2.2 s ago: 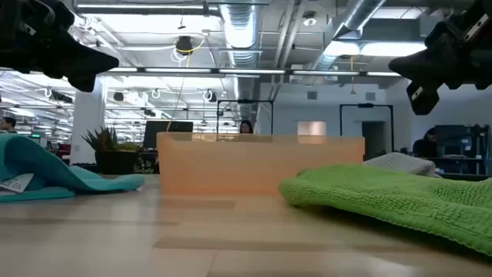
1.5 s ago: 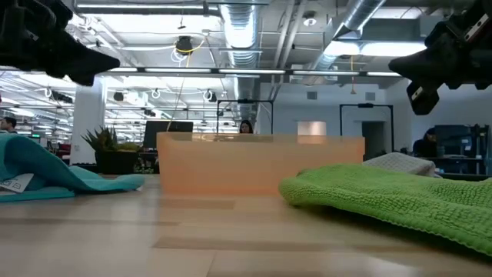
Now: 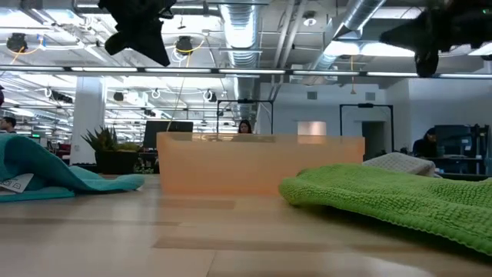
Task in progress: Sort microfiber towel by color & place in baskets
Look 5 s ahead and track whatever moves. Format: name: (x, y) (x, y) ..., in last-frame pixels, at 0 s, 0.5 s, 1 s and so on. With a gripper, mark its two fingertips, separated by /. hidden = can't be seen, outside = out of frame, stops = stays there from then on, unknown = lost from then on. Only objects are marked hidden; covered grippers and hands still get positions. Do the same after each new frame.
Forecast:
robot's left gripper: (171, 66)/(171, 66) (189, 89)/(189, 89) (186, 104)/(192, 100) (185, 105)/(193, 98) (185, 105)/(193, 98) (185, 105)/(193, 98) (185, 105)/(193, 98) (185, 105)/(193, 98) (185, 105)/(193, 98) stops
robot's right gripper: (378, 41)/(377, 42) (355, 53)/(356, 54) (311, 69)/(317, 78) (276, 109)/(286, 120) (272, 146)/(281, 154) (281, 162)/(291, 166) (280, 168)/(289, 172) (282, 169)/(288, 172) (283, 173)/(286, 174) (276, 166)/(276, 166) (262, 131)/(262, 131)

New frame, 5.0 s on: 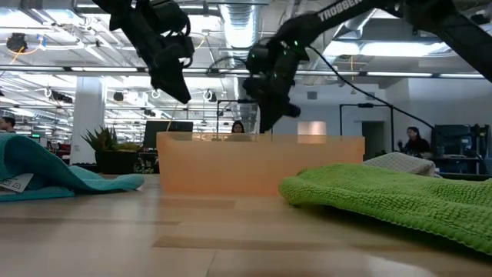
yellow microfiber towel: (258, 159) (251, 142) (272, 139) (284, 131) stops
robot's left gripper: (188, 103)/(190, 100) (212, 115)/(211, 114) (226, 102)/(223, 103) (231, 129)/(229, 131) (230, 134)/(229, 135) (228, 136)/(227, 137) (228, 135)/(227, 137) (229, 147)/(229, 146) (236, 158)/(235, 158) (234, 160)/(232, 161) (236, 169)/(233, 171)
robot's right gripper: (262, 131)/(262, 131) (261, 88)/(261, 88) (280, 83)/(280, 83) (281, 66)/(281, 66) (281, 66)/(281, 66) (281, 67)/(281, 67) (280, 67)/(280, 67) (278, 66)/(278, 67) stops

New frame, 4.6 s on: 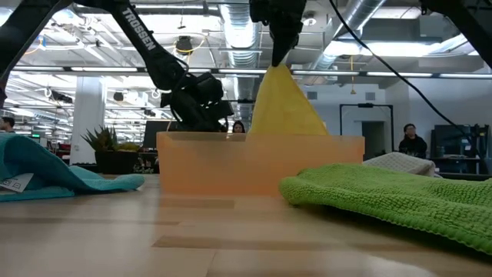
yellow microfiber towel: (285, 129) (284, 129) (280, 129) (270, 129) (255, 129) (242, 127) (237, 124) (235, 122) (235, 122) (236, 126) (233, 130)
robot's left gripper: (235, 159)/(232, 161) (234, 170)/(231, 172) (221, 177)/(220, 177) (218, 146)/(218, 146) (201, 111)/(201, 111) (191, 95)/(191, 95) (190, 76)/(190, 76) (189, 72)/(189, 72) (192, 80)/(192, 80) (186, 89)/(186, 89) (179, 94)/(179, 94)
robot's right gripper: (276, 66)/(276, 66) (276, 66)/(276, 66) (277, 67)/(277, 67) (279, 70)/(279, 70) (287, 75)/(287, 75) (274, 67)/(274, 66) (273, 63)/(273, 63) (276, 66)/(276, 66) (278, 69)/(278, 69) (284, 81)/(284, 80) (286, 85)/(286, 85)

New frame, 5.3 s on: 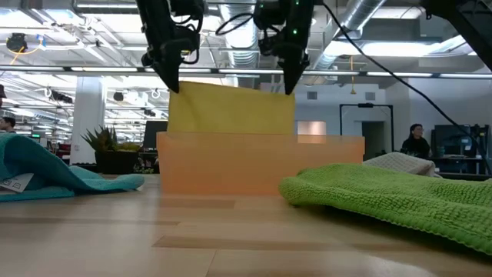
yellow microfiber towel: (231, 133) (226, 139) (224, 143) (223, 146) (222, 150) (220, 153) (219, 156) (219, 159) (219, 162) (219, 167) (219, 172)
robot's left gripper: (176, 93)/(177, 93) (165, 102)/(165, 102) (152, 116)/(152, 116) (153, 119)/(153, 119) (157, 121)/(157, 121) (162, 126)/(162, 126) (161, 140)/(161, 140) (161, 144)/(161, 144) (158, 143)/(161, 144) (158, 144)/(162, 145) (153, 157)/(152, 158)
robot's right gripper: (289, 95)/(289, 95) (293, 108)/(293, 108) (286, 106)/(286, 106) (294, 123)/(294, 123) (278, 123)/(278, 123) (276, 125)/(276, 125) (275, 128)/(275, 128) (275, 137)/(275, 137) (274, 136)/(275, 136) (273, 134)/(277, 134) (271, 100)/(274, 101)

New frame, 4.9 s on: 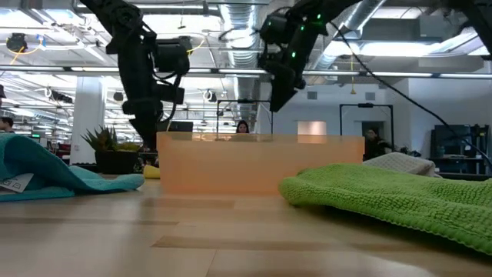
robot's left gripper: (155, 151)/(154, 153) (162, 162)/(159, 164) (152, 173)/(150, 177) (149, 178)/(147, 181) (149, 178)/(149, 178) (176, 147)/(176, 147) (199, 136)/(198, 136) (232, 134)/(232, 134) (256, 140)/(256, 140) (273, 149)/(273, 149) (278, 148)/(278, 148)
robot's right gripper: (272, 109)/(275, 109) (268, 81)/(270, 82) (268, 81)/(270, 82) (268, 81)/(270, 82) (268, 81)/(271, 83) (274, 75)/(276, 77) (275, 71)/(278, 74) (278, 72)/(281, 74) (287, 49)/(290, 53) (291, 48)/(293, 52) (292, 49)/(294, 53)

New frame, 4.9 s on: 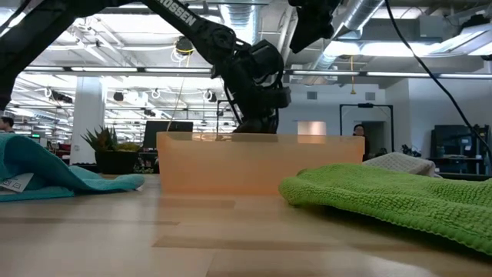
robot's left gripper: (278, 148)/(278, 148) (287, 140)/(286, 142) (279, 139)/(279, 144) (235, 147)/(238, 144) (226, 149)/(230, 145) (224, 156)/(231, 151) (223, 164)/(231, 160) (225, 173)/(233, 168) (229, 174)/(238, 169) (234, 175)/(242, 171) (235, 175)/(235, 174)
robot's right gripper: (291, 49)/(294, 53) (292, 49)/(295, 53) (292, 49)/(295, 53) (304, 66)/(307, 71) (298, 93)/(301, 100) (300, 109)/(304, 115) (299, 109)/(303, 114) stops

